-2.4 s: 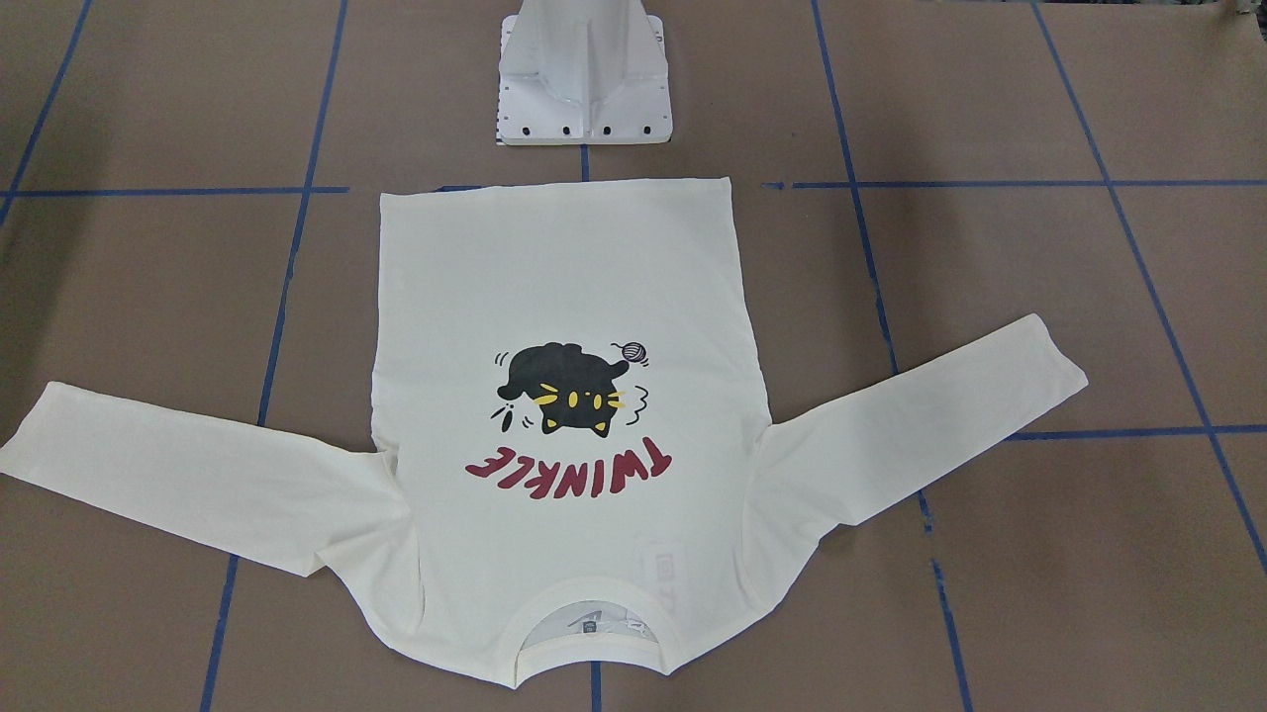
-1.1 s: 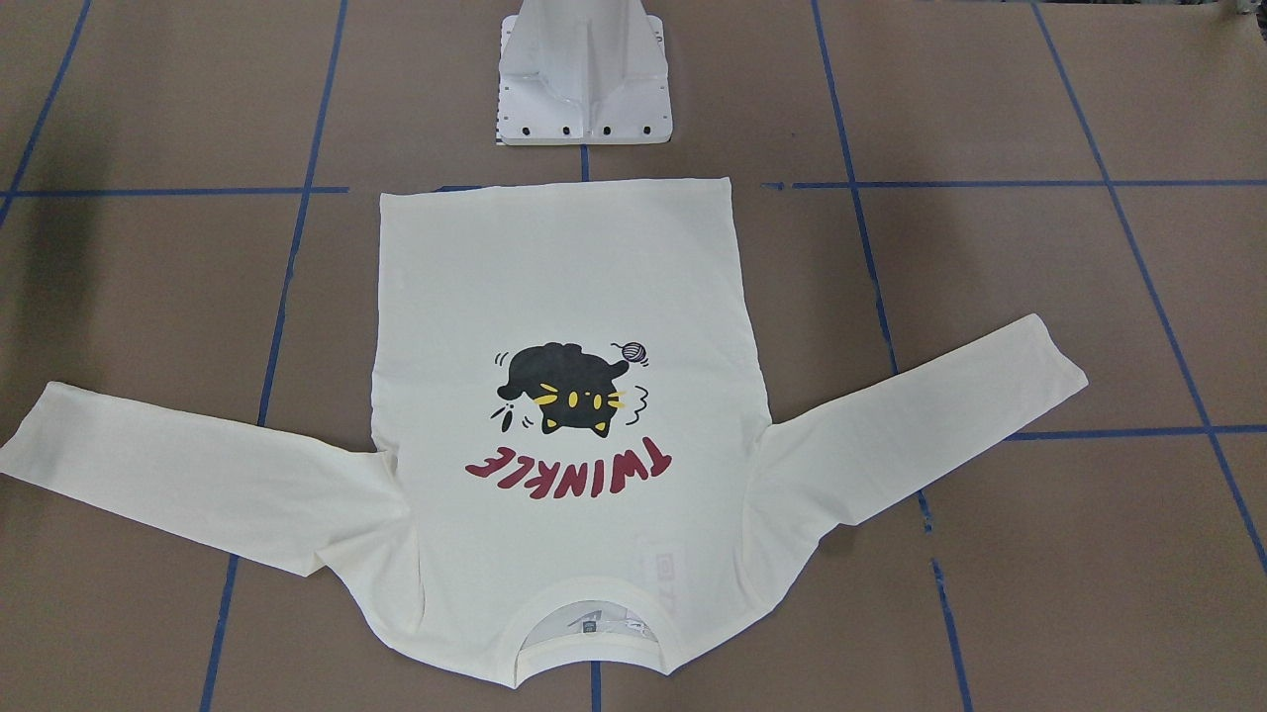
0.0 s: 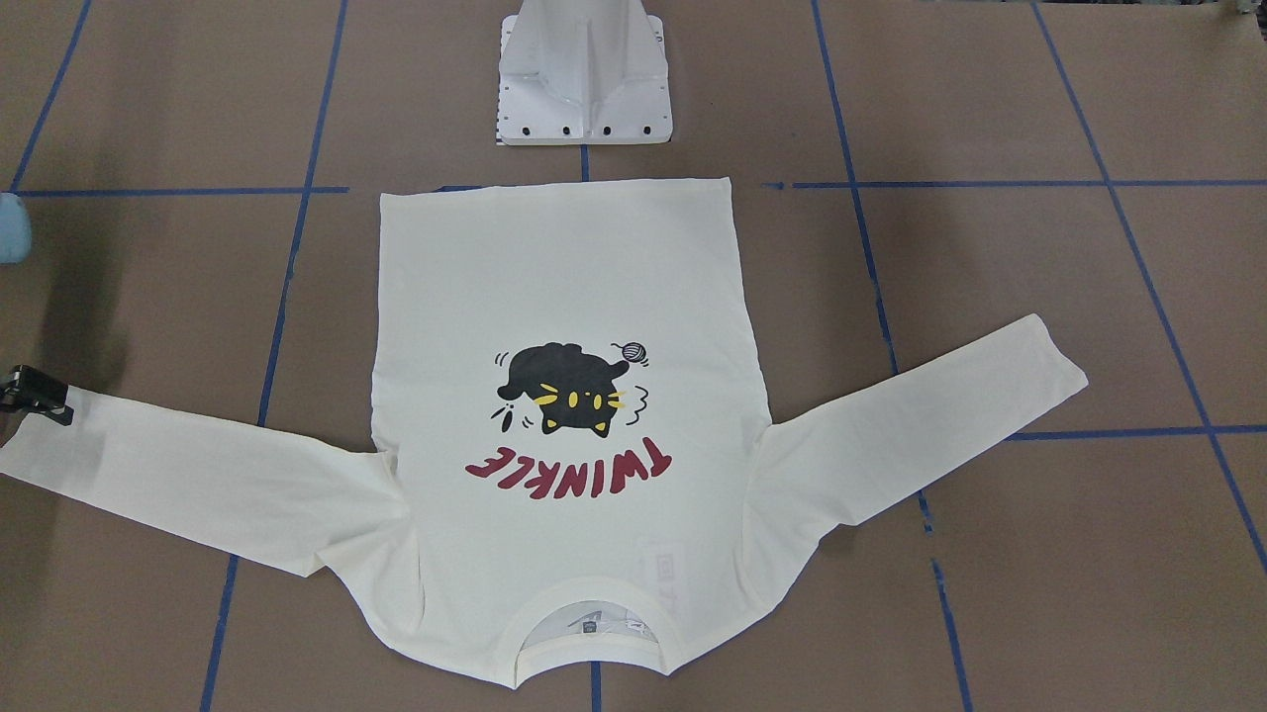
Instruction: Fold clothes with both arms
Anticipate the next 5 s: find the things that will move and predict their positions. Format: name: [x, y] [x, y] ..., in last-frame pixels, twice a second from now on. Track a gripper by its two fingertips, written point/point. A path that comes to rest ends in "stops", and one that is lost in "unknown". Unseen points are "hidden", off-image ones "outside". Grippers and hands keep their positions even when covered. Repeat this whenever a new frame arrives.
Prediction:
cream long-sleeved cat shirt: [562, 447] [563, 447] [563, 447] [564, 447] [580, 445] [599, 444] [612, 441] stops
robot's left gripper: outside outside outside outside outside outside outside outside outside outside outside/[1257, 314]
robot's right gripper: [66, 419]/outside [64, 416]/outside [47, 427]/[32, 429] [54, 430]/[53, 430] [142, 451]/[141, 451] [322, 488]/[321, 489] [645, 468]/[643, 469] [703, 459]/[701, 459] [780, 429]/[754, 437] [817, 412]/[737, 433] [710, 428]/[626, 431]

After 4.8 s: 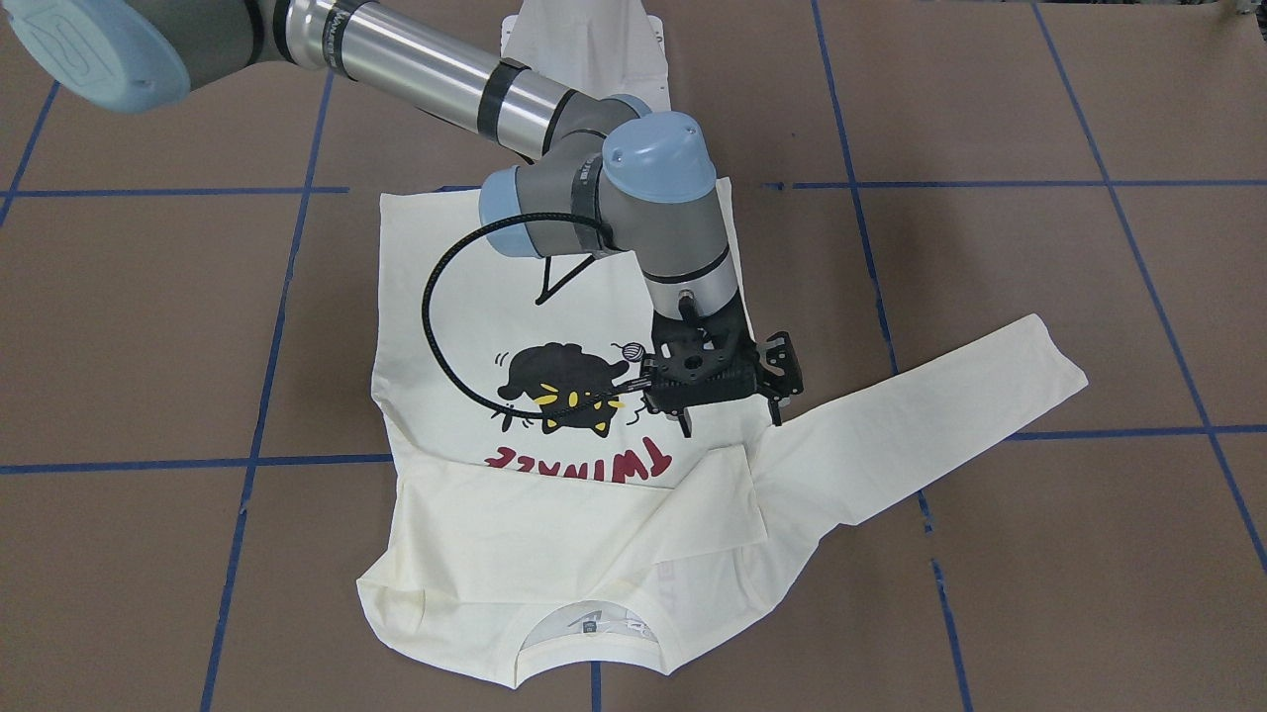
robot's left gripper: outside [1229, 318]/[1164, 323] [1124, 318]/[1070, 332] [1099, 337]/[1045, 352] [1095, 351]/[1041, 367] [1088, 357]/[1036, 373] [1077, 362]/[1046, 371] [1071, 365]/[1047, 372] [1066, 366]/[1048, 371] [1080, 359]/[1039, 370] [1093, 354]/[1039, 370]
robot's right gripper: [774, 424]/[692, 434] [564, 435]/[478, 432] [302, 445]/[211, 450] [216, 439]/[124, 447] [212, 434]/[120, 442] stops

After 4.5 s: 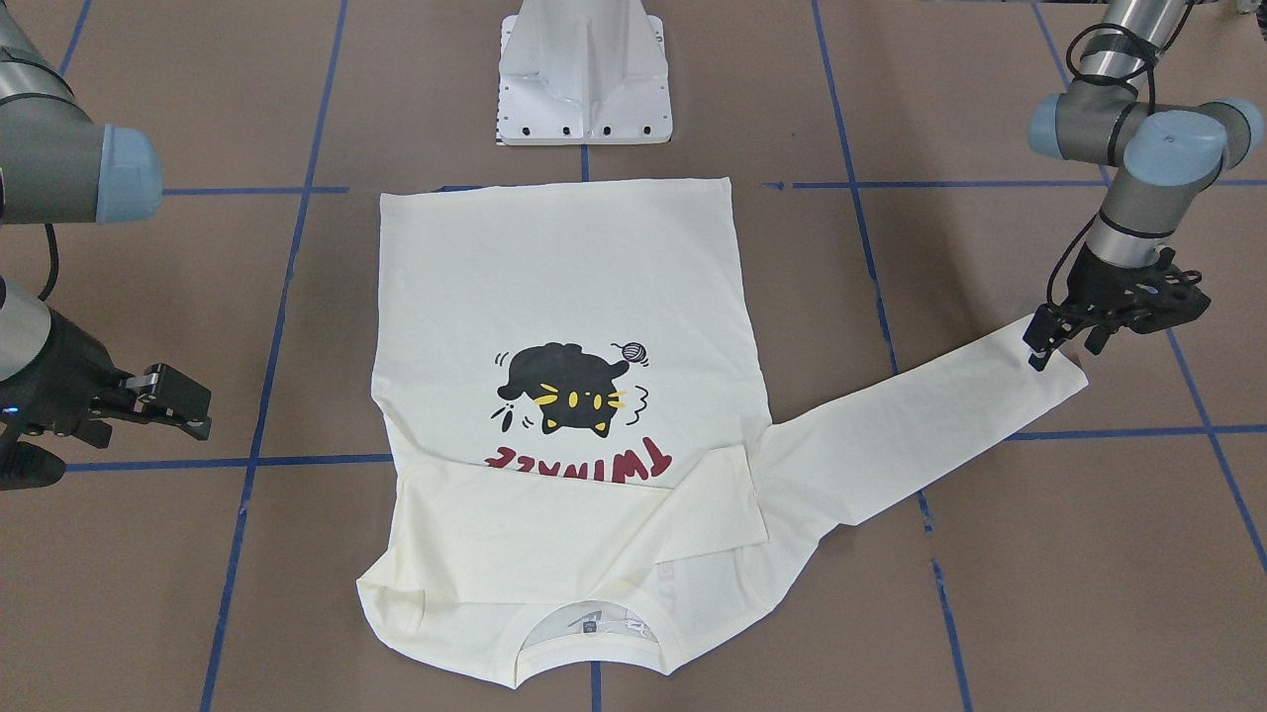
cream long-sleeved cat shirt: [618, 439] [618, 439] [618, 439] [622, 437] [622, 435] [614, 436] [602, 437] [591, 437] stops
robot's left gripper: [1082, 358]/[1038, 370] [1093, 354]/[1039, 370] [1086, 358]/[1041, 372] [1067, 366]/[1050, 372] [1044, 363]/[1043, 364] [975, 368]/[973, 369] [816, 367]/[813, 368] [601, 404]/[598, 405] [510, 439]/[507, 439] [430, 454]/[425, 455] [445, 452]/[382, 454]
robot's right gripper: [203, 431]/[111, 439] [204, 431]/[111, 438] [201, 431]/[108, 439] [198, 432]/[105, 439] [193, 432]/[100, 439] [148, 411]/[57, 415] [44, 390]/outside outside stops

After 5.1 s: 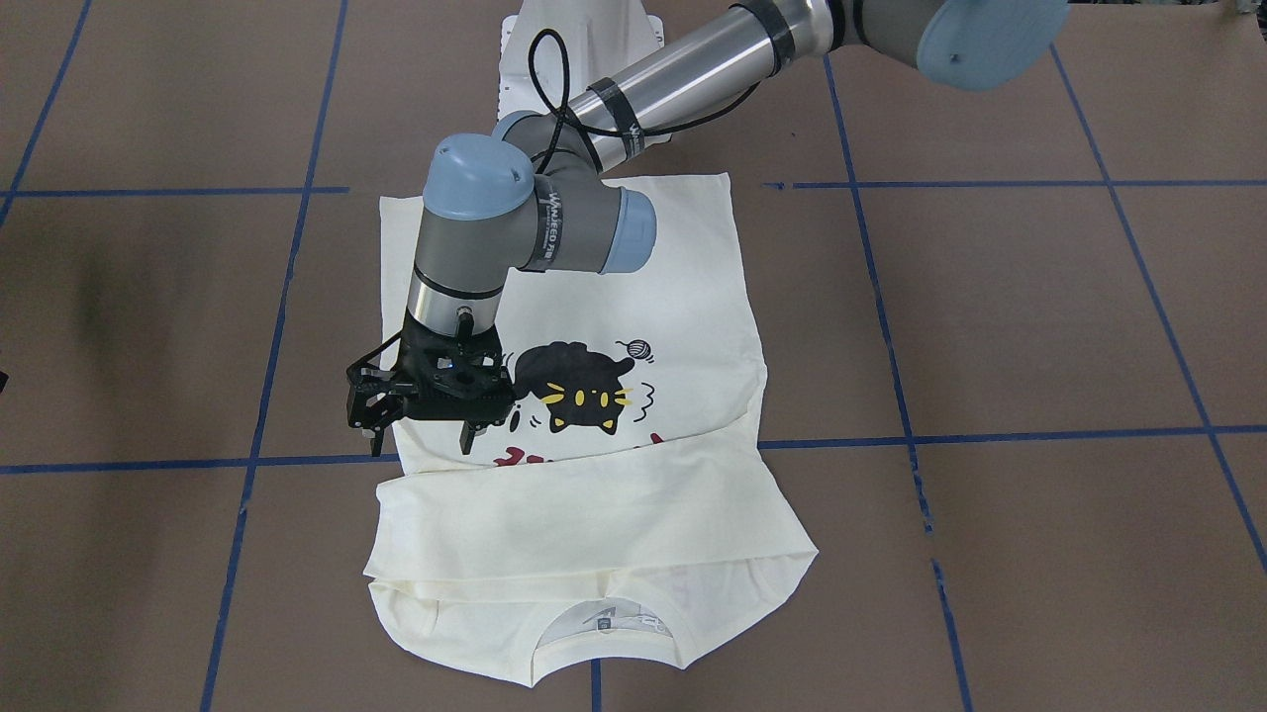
robot's left gripper: [455, 451]/[383, 452] [563, 414]/[485, 408] [712, 335]/[640, 317] [771, 291]/[698, 269] [771, 286]/[699, 263] [772, 284]/[699, 261] [771, 283]/[698, 260] [771, 283]/[698, 259] [771, 282]/[698, 258] [773, 281]/[701, 261] [724, 222]/[663, 221]
robot's right gripper: outside [121, 367]/[41, 361] [274, 289]/[208, 282] [368, 235]/[307, 233] [399, 216]/[338, 215] [422, 213]/[360, 210] [417, 214]/[356, 210] [409, 217]/[365, 214] [389, 215]/[386, 215] [391, 211]/[389, 211] [401, 199]/[399, 199]

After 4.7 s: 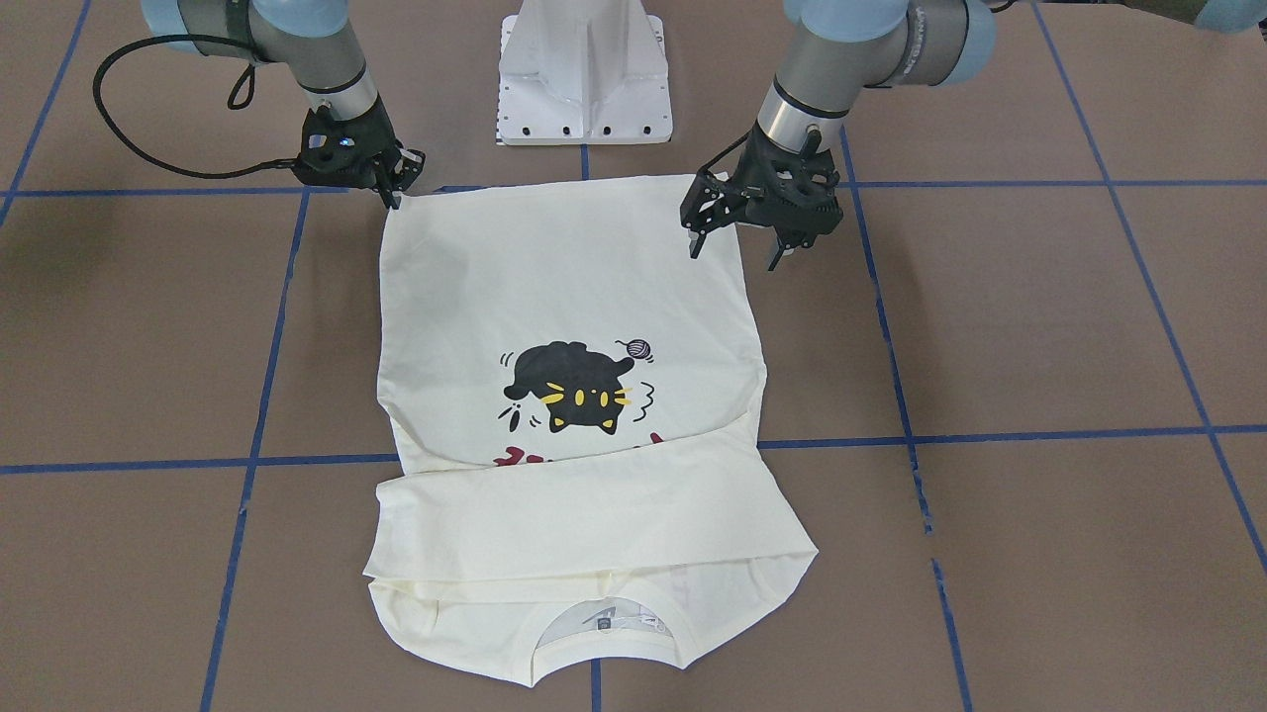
cream long-sleeved cat shirt: [582, 435] [582, 435] [582, 435] [582, 435] [582, 435] [582, 435] [582, 434] [580, 432] [575, 403] [568, 357] [560, 312]
robot's left gripper: [766, 270]/[696, 257] [714, 198]/[655, 202] [734, 184]/[682, 195] [748, 187]/[699, 199] [741, 181]/[699, 191] [730, 183]/[703, 189] [719, 184]/[710, 186] [714, 182]/[712, 182] [714, 149]/[712, 149] [714, 67]/[712, 67] [711, 31]/[710, 30]
robot's right gripper: [395, 207]/[394, 207] [401, 198]/[400, 198] [405, 196]/[403, 196] [406, 195]/[404, 195] [404, 196]/[403, 196] [402, 197]/[400, 197] [400, 198]/[398, 198] [400, 196]/[398, 196] [370, 159]/[369, 159] [366, 85]/[364, 85] [377, 63]/[375, 63]

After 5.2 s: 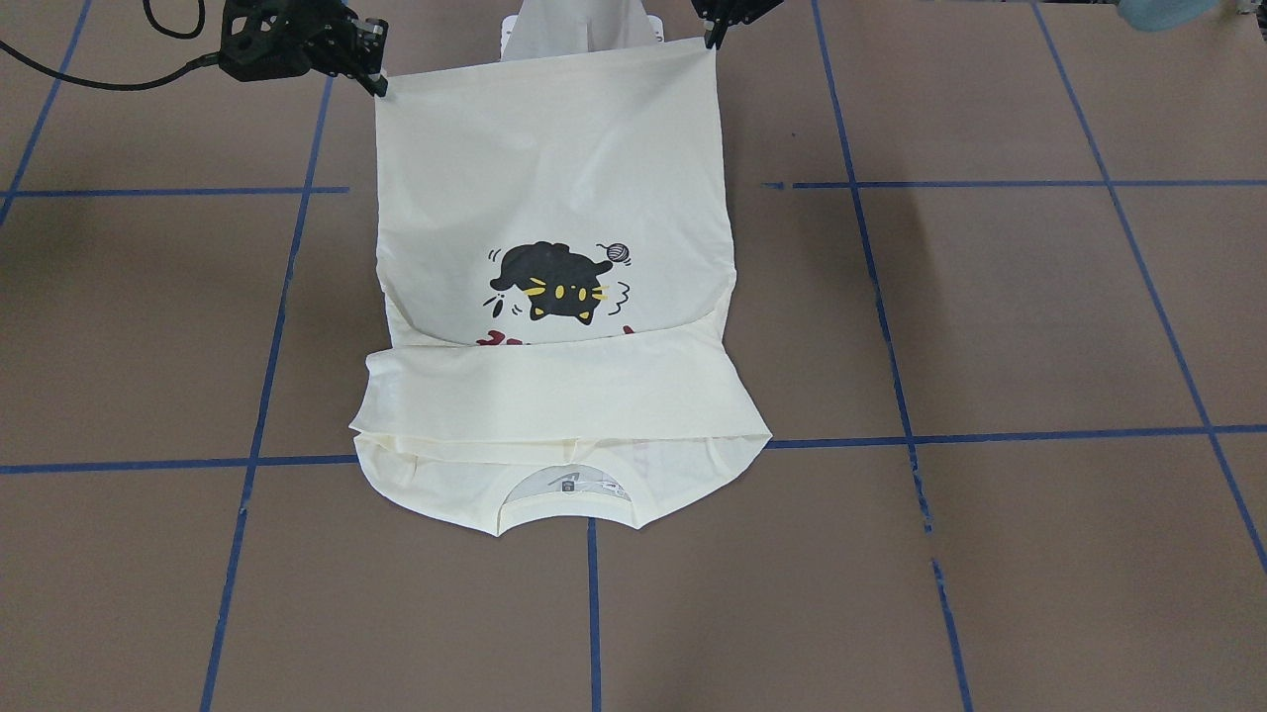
cream long-sleeved cat shirt: [556, 291] [557, 319] [559, 344] [561, 365] [564, 386] stops
robot's left gripper: [712, 48]/[710, 48] [740, 125]/[738, 125] [763, 209]/[761, 209] [773, 325]/[771, 326] [798, 377]/[796, 377] [772, 416]/[770, 416] [766, 422]/[763, 422] [798, 416]/[738, 422] [800, 388]/[725, 393] [799, 379]/[723, 384] [802, 370]/[726, 373]
robot's right gripper: [383, 92]/[382, 92] [357, 167]/[356, 167] [342, 262]/[341, 262] [327, 347]/[325, 347] [334, 406]/[332, 406] [347, 446]/[345, 445] [351, 464]/[345, 462] [371, 451]/[324, 437] [391, 351]/[331, 336] [404, 314]/[345, 301] [406, 312]/[357, 301]

